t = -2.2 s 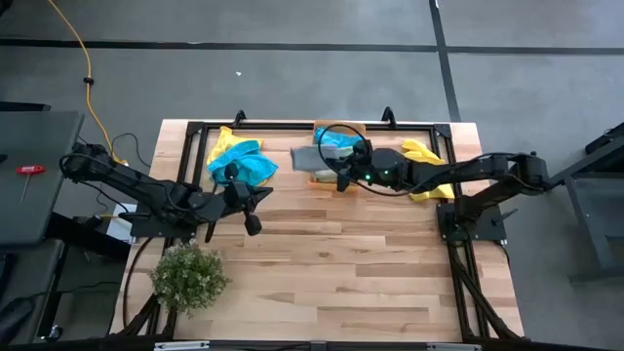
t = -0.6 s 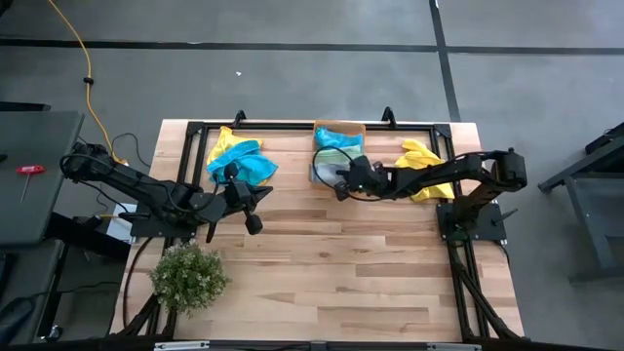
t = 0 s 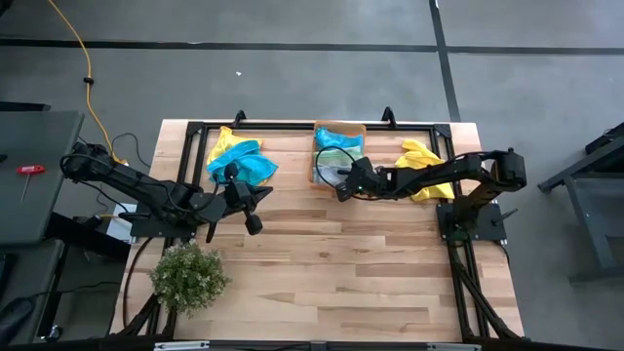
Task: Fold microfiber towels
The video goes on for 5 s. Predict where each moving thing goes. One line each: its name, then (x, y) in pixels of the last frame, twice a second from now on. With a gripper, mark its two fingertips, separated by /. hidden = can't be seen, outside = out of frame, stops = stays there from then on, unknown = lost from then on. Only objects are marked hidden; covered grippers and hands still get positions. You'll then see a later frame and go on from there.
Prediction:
yellow towel: (424, 173) (424, 173) (424, 173) (424, 173) (424, 173) (424, 173) (424, 173) (424, 173) (425, 173) (422, 180) (405, 201)
robot's right gripper: (345, 181)/(348, 180) (352, 176)/(360, 173) (344, 181)/(345, 180) (343, 182)/(343, 182) (356, 165)/(356, 165) (392, 165)/(392, 165) (428, 160)/(434, 157) (435, 164)/(443, 156) (438, 162)/(443, 157) (444, 164)/(444, 164) (393, 182)/(393, 182)

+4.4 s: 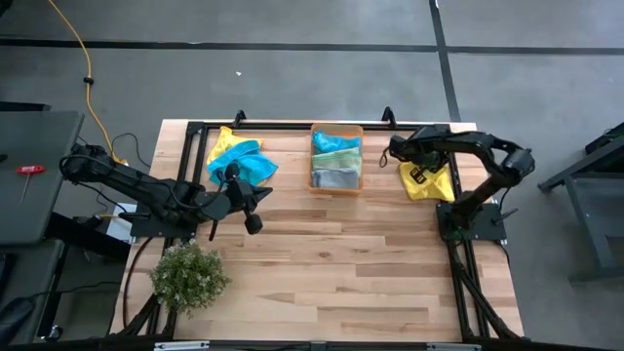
yellow towel: (426, 175) (408, 197) (390, 218) (372, 239) stops
robot's left gripper: (273, 189)/(273, 189) (272, 188)/(273, 189) (274, 194)/(274, 194) (300, 224)/(300, 225) (325, 251)/(325, 253) (332, 250)/(331, 260) (338, 283)/(334, 294) (338, 263)/(336, 272) (344, 258)/(342, 267) (338, 263)/(336, 271) (327, 256)/(327, 257)
robot's right gripper: (444, 163)/(444, 163) (404, 173)/(404, 173) (381, 246)/(381, 246) (347, 296)/(347, 296) (351, 298)/(351, 298) (366, 280)/(367, 269) (387, 263)/(391, 253) (381, 261)/(386, 251) (379, 260)/(384, 251) (374, 258)/(380, 249) (373, 255)/(379, 246)

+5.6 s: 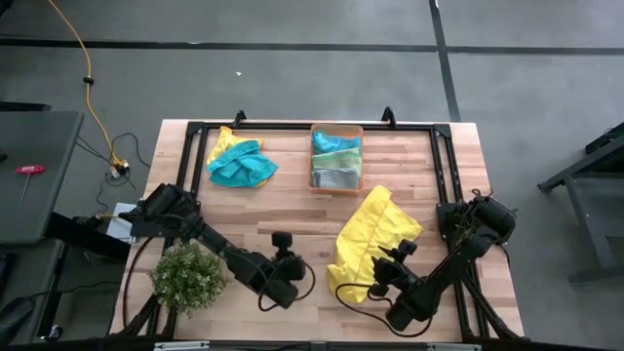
robot's left gripper: (301, 255)/(301, 255) (300, 248)/(300, 252) (333, 278)/(329, 287) (341, 274)/(336, 281) (346, 282)/(340, 286) (348, 284)/(342, 286) (350, 293)/(343, 294) (349, 283)/(342, 285) (347, 274)/(340, 275) (349, 286)/(343, 286) (354, 284)/(348, 285)
robot's right gripper: (373, 255)/(379, 246) (373, 255)/(379, 246) (385, 253)/(392, 245) (397, 253)/(405, 245) stops

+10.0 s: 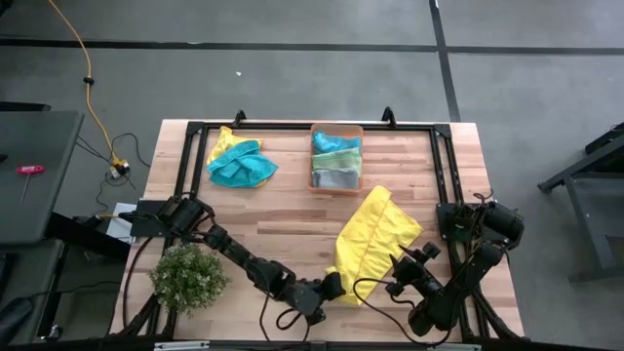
robot's left gripper: (346, 291)/(341, 293) (350, 278)/(343, 281) (351, 289)/(344, 292) (353, 280)/(346, 283) (352, 280)/(345, 281) (353, 282)/(348, 282) (355, 281)/(350, 281) (358, 266)/(354, 268) (355, 278)/(351, 280) (355, 279)/(353, 280) (345, 249)/(345, 249)

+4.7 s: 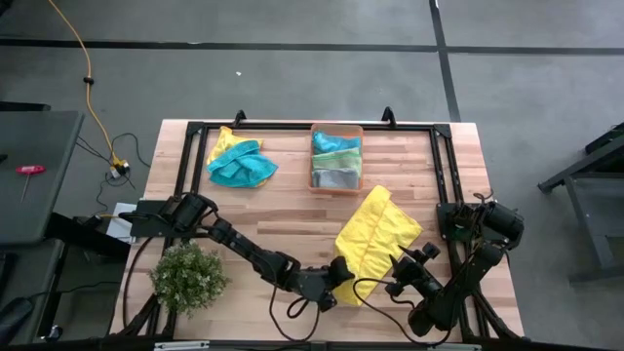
yellow towel: (372, 242) (370, 240) (358, 242) (347, 243) (332, 241) (319, 238) (314, 236) (317, 238) (324, 242) (331, 248) (337, 253)
robot's left gripper: (355, 276)/(354, 276) (330, 235)/(330, 235) (302, 253)/(302, 253) (283, 242)/(284, 243) (264, 222)/(265, 227) (252, 210)/(255, 218) (246, 198)/(250, 206) (247, 195)/(251, 203) (251, 190)/(254, 198) (254, 173)/(258, 180) (257, 182)/(264, 190)
robot's right gripper: (391, 254)/(398, 245) (390, 254)/(398, 245) (389, 251)/(397, 243) (388, 245)/(396, 238) (386, 241)/(395, 234) (378, 237)/(385, 230) (372, 236)/(378, 227) (365, 249)/(370, 241) (378, 261)/(383, 252) (385, 270)/(389, 260) (383, 283)/(386, 272)

